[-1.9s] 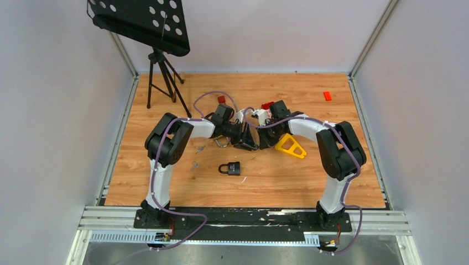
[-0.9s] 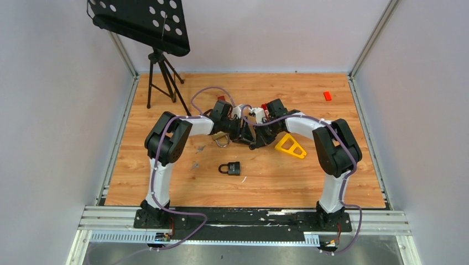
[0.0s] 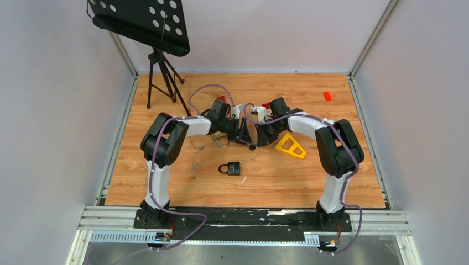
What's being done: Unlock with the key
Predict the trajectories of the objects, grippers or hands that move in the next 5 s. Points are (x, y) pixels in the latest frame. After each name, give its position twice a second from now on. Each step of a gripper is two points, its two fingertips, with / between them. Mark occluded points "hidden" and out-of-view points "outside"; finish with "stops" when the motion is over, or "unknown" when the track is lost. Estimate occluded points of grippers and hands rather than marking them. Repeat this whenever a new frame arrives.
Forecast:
robot's left gripper: (246, 143)/(252, 142) (228, 137)/(236, 140) (218, 133)/(226, 137) (215, 133)/(224, 136) (217, 136)/(226, 138) (225, 134)/(233, 136) (226, 134)/(234, 136) stops

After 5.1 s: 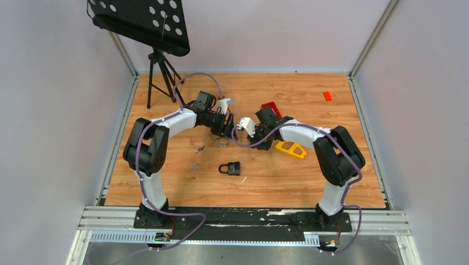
robot's left gripper: (231, 138)/(238, 139) (239, 143)/(246, 143) (249, 142)/(254, 141) (252, 142)/(257, 140) (255, 142)/(259, 139) (257, 141)/(259, 138) (259, 142)/(261, 140) (258, 143)/(261, 140) (258, 145)/(262, 143) (257, 141)/(262, 139) (257, 140)/(261, 139)
robot's right gripper: (259, 148)/(259, 147) (258, 146)/(258, 146) (258, 146)/(258, 146) (259, 146)/(260, 146) (261, 147)/(261, 146) (262, 147)/(263, 146) (262, 145)/(262, 145) (262, 146)/(263, 144) (268, 140)/(270, 138) (268, 140)/(269, 139) (265, 141)/(265, 140)

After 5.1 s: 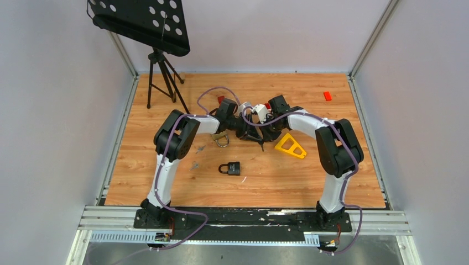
robot's right gripper: (264, 141)/(265, 140) (264, 142)/(264, 141) (261, 141)/(261, 141) (268, 140)/(270, 139) (266, 148)/(267, 146) (268, 155)/(269, 155) stops

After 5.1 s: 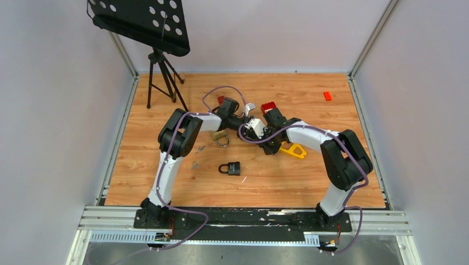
robot's left gripper: (259, 143)/(262, 142) (260, 143)/(262, 142) (261, 150)/(263, 148) (249, 131)/(253, 130) (258, 134)/(262, 132) (259, 136)/(261, 135) (258, 147)/(260, 146) (258, 147)/(261, 145) (253, 144)/(258, 142) (259, 146)/(263, 144) (258, 145)/(262, 143)
robot's right gripper: (267, 153)/(267, 153) (267, 153)/(267, 153) (266, 145)/(267, 145) (267, 144)/(268, 144) (267, 144)/(267, 144) (267, 144)/(268, 144) (269, 141)/(269, 141) (269, 140)/(269, 140) (269, 142)/(269, 142) (267, 145)/(267, 145) (265, 145)/(266, 145)

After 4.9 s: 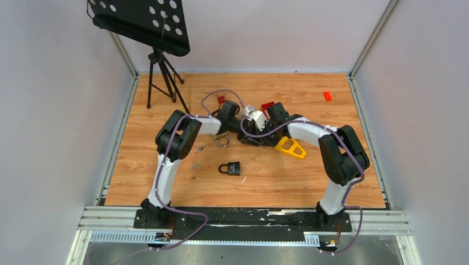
robot's left gripper: (259, 145)/(263, 144) (254, 141)/(258, 138) (258, 138)/(262, 136) (261, 140)/(263, 138) (263, 147)/(265, 145) (260, 147)/(263, 145) (257, 147)/(261, 145) (257, 147)/(261, 145) (255, 147)/(259, 144) (254, 146)/(257, 144) (250, 144)/(253, 142)
robot's right gripper: (265, 145)/(266, 145) (267, 144)/(267, 144) (267, 143)/(267, 143) (266, 143)/(267, 143) (266, 140)/(266, 140) (266, 141)/(266, 140) (264, 144)/(266, 143) (265, 149)/(270, 145) (259, 153)/(263, 148) (259, 153)/(263, 148) (261, 148)/(263, 145)

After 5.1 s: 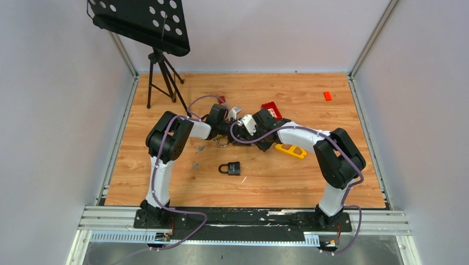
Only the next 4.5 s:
robot's left gripper: (250, 144)/(253, 141) (250, 142)/(254, 140) (250, 142)/(254, 139) (250, 142)/(254, 139) (246, 138)/(250, 136) (244, 140)/(248, 139) (244, 141)/(248, 139) (239, 140)/(243, 138) (235, 138)/(239, 136) (235, 138)/(239, 136)
robot's right gripper: (261, 148)/(263, 145) (264, 147)/(265, 146) (270, 141)/(279, 132) (272, 143)/(278, 132) (269, 139)/(271, 136) (258, 142)/(260, 140) (255, 144)/(258, 140) (248, 147)/(253, 137) (248, 142)/(250, 138) (248, 140)/(250, 137)

